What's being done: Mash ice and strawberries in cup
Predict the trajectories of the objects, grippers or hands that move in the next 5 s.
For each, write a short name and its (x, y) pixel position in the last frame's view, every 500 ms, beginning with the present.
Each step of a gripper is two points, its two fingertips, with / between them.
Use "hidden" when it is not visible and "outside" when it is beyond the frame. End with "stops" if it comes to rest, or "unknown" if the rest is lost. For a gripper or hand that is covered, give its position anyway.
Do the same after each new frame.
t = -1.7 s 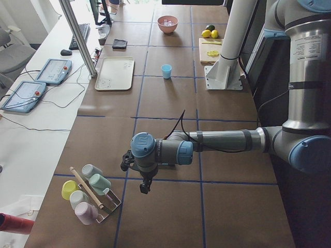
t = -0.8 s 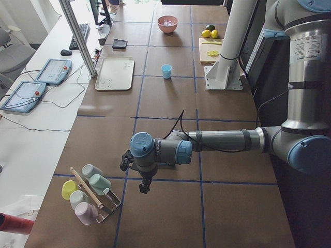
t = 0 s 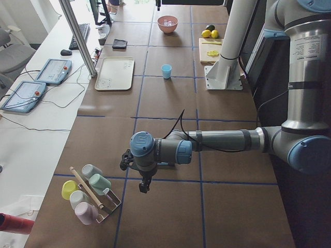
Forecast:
clear ice cube: (166, 24) (166, 24) (166, 24) (166, 24) (166, 24) (166, 24) (166, 24) (166, 24) (163, 25) (160, 26) (156, 26)
robot's right gripper: (159, 12)/(157, 7) (160, 19)/(159, 15) (163, 24)/(162, 20) (165, 25)/(164, 22) (166, 27)/(165, 23) (166, 27)/(165, 24) (166, 28)/(165, 24) (166, 27)/(166, 26) (166, 26)/(165, 25) (163, 25)/(163, 24) (157, 28)/(157, 27)

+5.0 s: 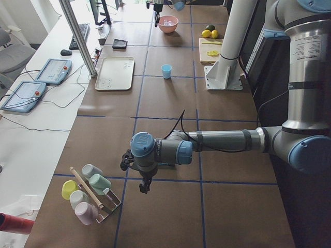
clear ice cube: (156, 26) (154, 32) (158, 43) (163, 55) (165, 61) (166, 66) hidden hidden hidden hidden hidden
robot's right gripper: (157, 28)/(156, 27) (153, 33)/(153, 32) (156, 44)/(156, 42) (163, 57)/(163, 55) (164, 66)/(164, 64) (166, 68)/(166, 66) (167, 70)/(167, 62) (165, 68)/(165, 61) (159, 55)/(159, 48) (159, 35)/(158, 29) (165, 22)/(163, 17)

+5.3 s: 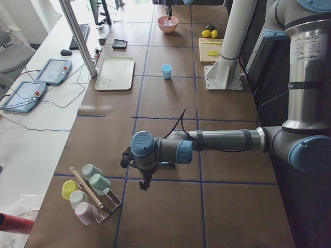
clear ice cube: (170, 24) (170, 24) (170, 24) (170, 24) (170, 24) (170, 23) (168, 25) (164, 27) (161, 29) (161, 40) (164, 54)
robot's right gripper: (169, 21)/(167, 16) (169, 23)/(168, 18) (170, 24)/(169, 20) (171, 26)/(170, 22) (171, 27)/(170, 23) (171, 26)/(170, 25) (169, 22)/(169, 21) (163, 18)/(163, 17) (159, 27)/(159, 25) (161, 39)/(162, 38) (164, 55)/(164, 53)

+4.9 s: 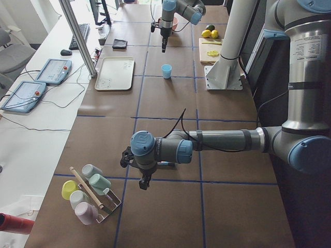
clear ice cube: (163, 52) (165, 59) (166, 65) (166, 68) hidden hidden hidden hidden hidden hidden hidden
robot's right gripper: (164, 52)/(164, 50) (165, 62)/(165, 60) (166, 67)/(167, 65) (167, 69)/(167, 65) (166, 68)/(167, 61) (160, 56)/(160, 49) (155, 35)/(154, 29) (161, 21)/(158, 16) (165, 21)/(163, 16) (165, 23)/(163, 18) (167, 25)/(165, 20)

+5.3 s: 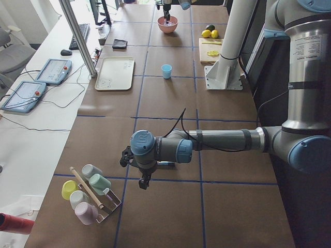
clear ice cube: (167, 23) (167, 23) (164, 21) (161, 20) (159, 20) (159, 35) (161, 46) (164, 57) (166, 66) (166, 68) hidden
robot's right gripper: (167, 25)/(165, 20) (167, 25)/(166, 22) (167, 24)/(166, 23) (164, 18)/(163, 17) (159, 21)/(158, 19) (160, 35)/(160, 33) (161, 55)/(161, 53) (165, 64)/(165, 62) (166, 67)/(166, 65) (166, 69)/(166, 62) (162, 65)/(162, 58)

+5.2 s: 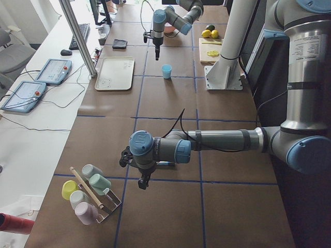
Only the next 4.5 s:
robot's left gripper: (147, 185)/(154, 167) (146, 184)/(153, 167) (140, 180)/(148, 163) (127, 169)/(137, 154) (127, 163)/(135, 147) (139, 148)/(145, 134) (153, 145)/(157, 132) (162, 144)/(165, 131) (165, 144)/(167, 132) (165, 143)/(168, 132)
robot's right gripper: (158, 62)/(158, 55) (150, 46)/(149, 39) (153, 23)/(150, 18) (165, 9)/(162, 4) (173, 2)/outside stops

